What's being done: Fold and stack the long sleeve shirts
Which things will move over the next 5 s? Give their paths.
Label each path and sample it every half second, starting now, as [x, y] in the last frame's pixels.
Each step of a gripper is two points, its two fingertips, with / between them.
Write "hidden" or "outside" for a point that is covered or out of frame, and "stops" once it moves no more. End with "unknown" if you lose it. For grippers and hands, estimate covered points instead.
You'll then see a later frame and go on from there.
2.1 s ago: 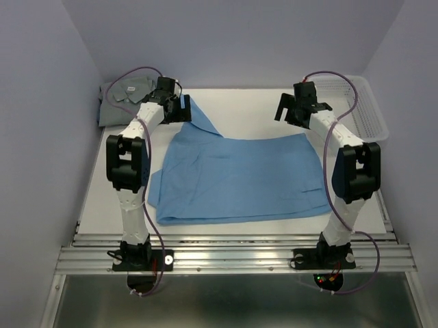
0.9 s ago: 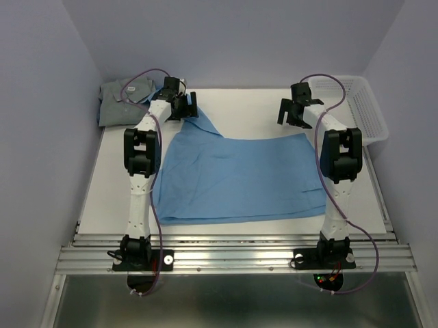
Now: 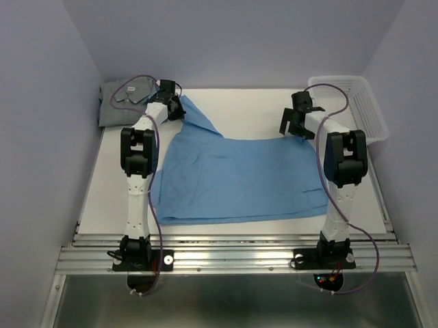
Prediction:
light blue long sleeve shirt: [234, 175] [234, 174] [234, 172] [234, 172] [234, 176] [233, 186] [233, 193] [233, 197] [231, 198] [231, 199] [231, 192]
robot's left gripper: [182, 117]/[182, 117] [180, 101]/[180, 101] [181, 104]/[181, 104] [181, 102]/[181, 102] [173, 118]/[173, 118] [164, 158]/[164, 158] [175, 191]/[175, 191] [178, 207]/[178, 207] [172, 206]/[195, 198] [187, 178]/[209, 173] [184, 180]/[204, 173]
robot's right gripper: [286, 134]/[306, 138] [287, 133]/[307, 138] [286, 130]/[301, 134] [294, 132]/[294, 132] [295, 133]/[295, 133] [295, 147]/[295, 147] [295, 150]/[295, 150] [298, 161]/[300, 161] [302, 171]/[323, 183] [279, 166]/[298, 173] [277, 160]/[297, 167]

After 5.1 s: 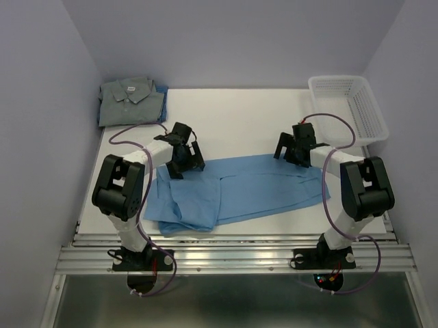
light blue long sleeve shirt: [231, 191] [227, 162] [227, 158] [227, 158] [227, 158] [226, 157] [225, 155] [227, 154] [230, 155] stops
robot's left gripper: [182, 177]/[202, 170] [180, 148]/[197, 139] [169, 137]/[187, 128] [101, 156]/[116, 135] [92, 172]/[109, 152] [94, 170]/[110, 150] [99, 163]/[115, 144] [118, 157]/[135, 140] [145, 152]/[162, 138] [165, 147]/[183, 136] [171, 137]/[188, 127]
robot's right gripper: [276, 156]/[296, 162] [271, 138]/[290, 142] [257, 133]/[276, 130] [157, 168]/[168, 148] [147, 183]/[154, 166] [146, 165]/[146, 165] [175, 110]/[175, 110] [237, 101]/[237, 101] [269, 102]/[269, 102] [283, 109]/[283, 109] [278, 118]/[278, 118]

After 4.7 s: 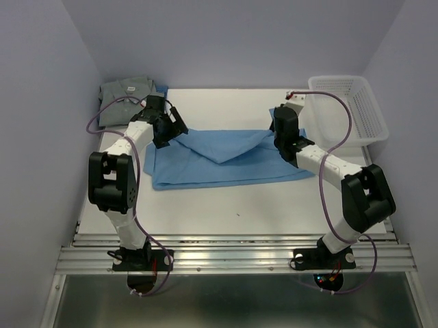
light blue long sleeve shirt: [230, 157] [230, 157] [230, 157] [230, 158] [229, 159] [229, 159] [231, 159] [230, 162] [226, 169] [226, 173] [223, 165]
robot's left gripper: [169, 143]/[186, 132] [169, 133]/[187, 124] [172, 132]/[175, 131] [167, 138]/[167, 138] [164, 142]/[170, 140] [154, 128]/[174, 119] [197, 142]/[215, 136] [192, 146]/[209, 138] [216, 124]/[233, 117] [243, 123]/[257, 113] [231, 113]/[242, 100]
robot's right gripper: [280, 115]/[280, 115] [276, 119]/[276, 119] [274, 121]/[274, 121] [280, 123]/[280, 123] [280, 140]/[294, 142] [282, 130]/[305, 135] [262, 144]/[281, 147] [266, 152]/[284, 158] [232, 204]/[249, 204] [214, 216]/[229, 211] [212, 207]/[228, 201]

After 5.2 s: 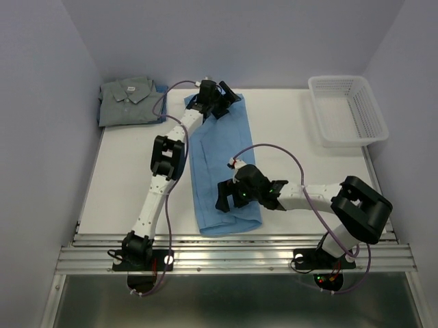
light blue long sleeve shirt: [222, 162] [222, 162] [222, 162] [222, 162] [222, 161] [222, 159] [221, 150] [220, 138] stops
robot's left gripper: [228, 111]/[240, 99] [209, 95]/[228, 86] [185, 225]/[204, 216] [193, 235]/[203, 228] [203, 231]/[203, 231] [206, 217]/[206, 217] [208, 199]/[208, 199] [198, 157]/[198, 157] [197, 135]/[197, 135] [196, 144]/[196, 144] [189, 144]/[206, 134]
robot's right gripper: [215, 208]/[232, 200] [225, 188]/[244, 182] [251, 214]/[272, 214] [252, 215]/[273, 217] [248, 218]/[269, 220] [249, 221]/[259, 221] [246, 197]/[246, 197] [244, 153]/[244, 153] [240, 136]/[240, 136] [235, 141]/[240, 141] [227, 139]/[245, 140]

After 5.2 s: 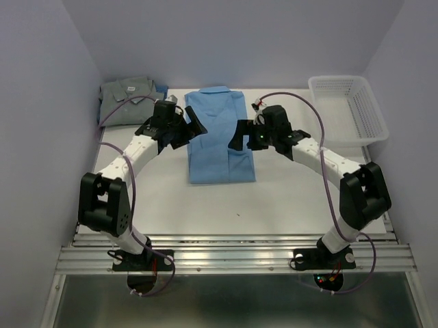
light blue long sleeve shirt: [219, 136] [219, 136] [220, 134] [236, 152] [240, 163] [240, 169] [240, 169] [240, 169] [232, 165] [221, 161] [219, 162]
robot's left gripper: [189, 142]/[207, 131] [200, 175]/[216, 164] [202, 172]/[217, 162] [190, 162]/[206, 152] [187, 155]/[204, 147] [176, 155]/[194, 145] [180, 191]/[193, 181] [191, 185]/[191, 185] [186, 153]/[186, 153] [182, 149]/[182, 149] [183, 144]/[183, 144]
robot's right gripper: [227, 147]/[244, 146] [215, 159]/[227, 159] [221, 152]/[234, 152] [215, 179]/[227, 177] [195, 196]/[208, 192] [202, 181]/[219, 175] [219, 168]/[238, 164] [227, 170]/[244, 167] [232, 163]/[232, 163] [216, 154]/[216, 154] [197, 171]/[197, 171]

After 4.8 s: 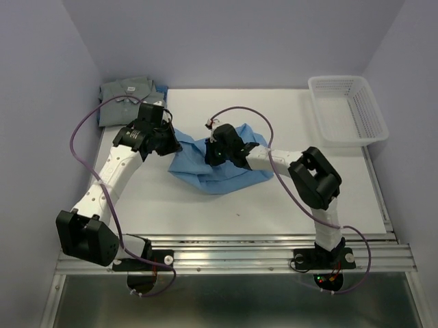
robot's left gripper: [181, 148]/[181, 148] [184, 141]/[184, 141] [186, 145]/[186, 145] [208, 146]/[208, 146] [226, 144]/[226, 144] [226, 147]/[226, 147] [220, 144]/[220, 144] [229, 147]/[229, 147] [228, 149]/[249, 148] [233, 127]/[255, 124] [174, 145]/[194, 135]
robot's right gripper: [203, 161]/[203, 161] [194, 173]/[195, 173] [229, 148]/[230, 148] [251, 167]/[251, 167] [254, 168]/[254, 168] [253, 161]/[253, 161] [222, 161]/[222, 161] [223, 165]/[223, 165] [244, 165]/[249, 166] [228, 160]/[249, 155] [208, 152]/[232, 149]

